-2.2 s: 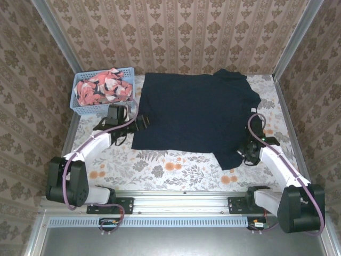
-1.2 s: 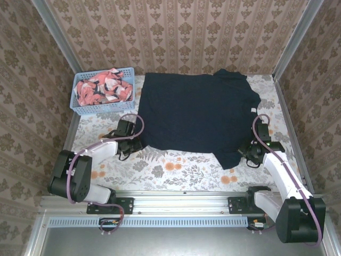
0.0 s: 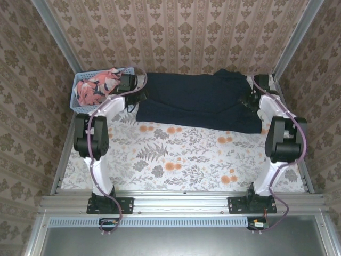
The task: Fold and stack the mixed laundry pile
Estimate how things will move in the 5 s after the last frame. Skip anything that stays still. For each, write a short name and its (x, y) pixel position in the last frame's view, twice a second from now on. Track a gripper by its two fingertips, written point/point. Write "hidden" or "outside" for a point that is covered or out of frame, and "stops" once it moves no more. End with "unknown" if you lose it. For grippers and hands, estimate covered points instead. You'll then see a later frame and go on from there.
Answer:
dark navy T-shirt: (199, 101) (199, 101) (199, 101) (199, 101) (201, 100) (200, 101) (199, 102) (198, 115) (197, 128) stops
robot's left gripper: (140, 97)/(145, 95) (134, 98)/(148, 93) (156, 111)/(157, 111) (152, 114)/(152, 114) (151, 114)/(151, 113) (150, 109)/(156, 107) (158, 113)/(158, 113) (157, 130)/(157, 130) (150, 144)/(158, 143) (144, 124)/(161, 120) (142, 126)/(158, 121)
robot's right gripper: (242, 101)/(247, 105) (242, 90)/(258, 100) (256, 122)/(262, 127) (255, 125)/(258, 127) (263, 120)/(264, 120) (249, 117)/(252, 118) (239, 125)/(239, 125) (242, 137)/(242, 137) (244, 147)/(247, 149) (227, 148)/(235, 152) (222, 148)/(229, 152)

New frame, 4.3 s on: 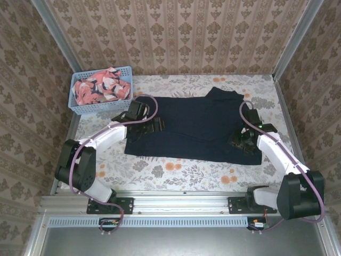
robot's left gripper: (143, 129)/(160, 126) (145, 124)/(161, 120) (141, 125)/(157, 120) (141, 125)/(157, 120) (141, 125)/(157, 121) (141, 125)/(157, 121) (144, 126)/(160, 121) (161, 131)/(177, 129) (158, 138)/(174, 135) (163, 123)/(178, 121) (150, 125)/(166, 122)
robot's right gripper: (232, 142)/(240, 146) (222, 149)/(231, 154) (225, 148)/(225, 148) (225, 151)/(230, 154) (227, 149)/(227, 149) (221, 127)/(221, 127) (222, 114)/(230, 117) (237, 132)/(240, 133) (236, 107)/(238, 108) (216, 122)/(221, 123) (213, 124)/(218, 125)

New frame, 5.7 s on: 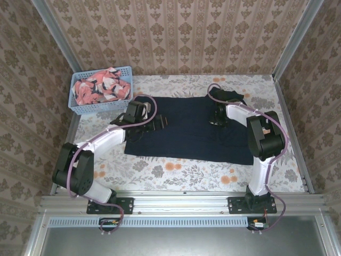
robot's left gripper: (148, 126)/(164, 122) (148, 125)/(163, 121) (151, 134)/(160, 132) (157, 142)/(158, 142) (153, 161)/(153, 161) (146, 133)/(155, 132) (161, 107)/(170, 107) (148, 120)/(158, 118) (148, 119)/(158, 117) (138, 116)/(148, 113) (133, 105)/(143, 102)
robot's right gripper: (214, 123)/(216, 124) (211, 117)/(212, 117) (213, 130)/(219, 131) (221, 146)/(221, 146) (224, 155)/(224, 155) (225, 122)/(230, 124) (230, 90)/(237, 94) (233, 89)/(239, 92) (236, 95)/(237, 96) (234, 95)/(238, 96) (234, 96)/(234, 96)

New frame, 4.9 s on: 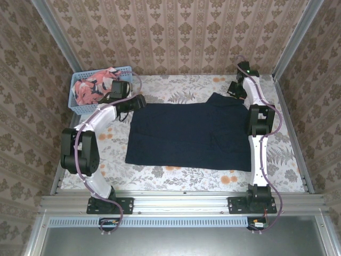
dark navy T-shirt: (197, 135) (197, 135) (197, 135) (197, 136) (195, 139) (194, 142) stops
robot's left gripper: (133, 105)/(143, 102) (135, 102)/(144, 99) (139, 103)/(149, 102) (147, 105)/(148, 105) (144, 103)/(145, 103) (139, 116)/(141, 115) (131, 126)/(146, 125) (137, 121)/(152, 119) (140, 122)/(154, 119) stops
robot's right gripper: (233, 96)/(234, 96) (236, 90)/(236, 90) (236, 87)/(236, 87) (235, 88)/(235, 88) (235, 96)/(235, 96) (236, 121)/(236, 121) (238, 131)/(248, 136) (225, 133)/(234, 136) (218, 129)/(225, 131) (220, 132)/(220, 132) (205, 152)/(208, 152)

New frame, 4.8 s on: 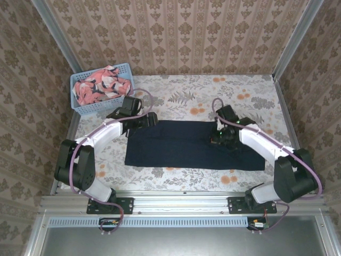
dark navy T-shirt: (194, 145) (194, 145) (194, 145) (194, 145) (194, 145) (193, 145) (194, 143) (195, 138) (195, 132) stops
robot's left gripper: (140, 122)/(154, 120) (143, 122)/(157, 120) (145, 127)/(159, 125) (141, 124)/(154, 121) (141, 123)/(154, 120) (139, 123)/(153, 120) (148, 126)/(162, 124) (152, 122)/(166, 119) (167, 116)/(180, 115) (197, 138)/(206, 138) (201, 139)/(209, 138)
robot's right gripper: (212, 141)/(212, 141) (217, 131)/(226, 135) (252, 124)/(259, 129) (251, 121)/(254, 123) (258, 129)/(258, 129) (256, 132)/(262, 137) (236, 134)/(240, 136) (234, 111)/(237, 114) (238, 119)/(243, 123) (238, 141)/(244, 145) (237, 141)/(242, 144)

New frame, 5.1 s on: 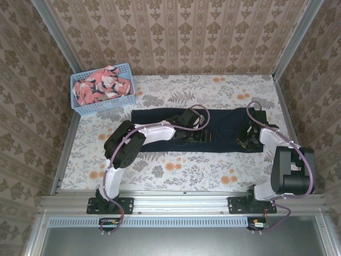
robot's left gripper: (200, 139)/(209, 139) (204, 141)/(210, 141) (206, 142)/(206, 142) (204, 139)/(205, 139) (201, 143)/(206, 143) (203, 140)/(208, 140) (206, 141)/(206, 141) (202, 131)/(202, 131) (193, 141)/(200, 141) (168, 123)/(184, 122) (147, 119)/(162, 117)
robot's right gripper: (237, 141)/(242, 144) (237, 141)/(242, 145) (237, 141)/(242, 145) (238, 140)/(241, 142) (238, 141)/(242, 144) (239, 144)/(240, 145) (240, 143)/(240, 143) (241, 139)/(241, 139) (228, 144)/(237, 151) (249, 116)/(257, 123) (251, 110)/(254, 113)

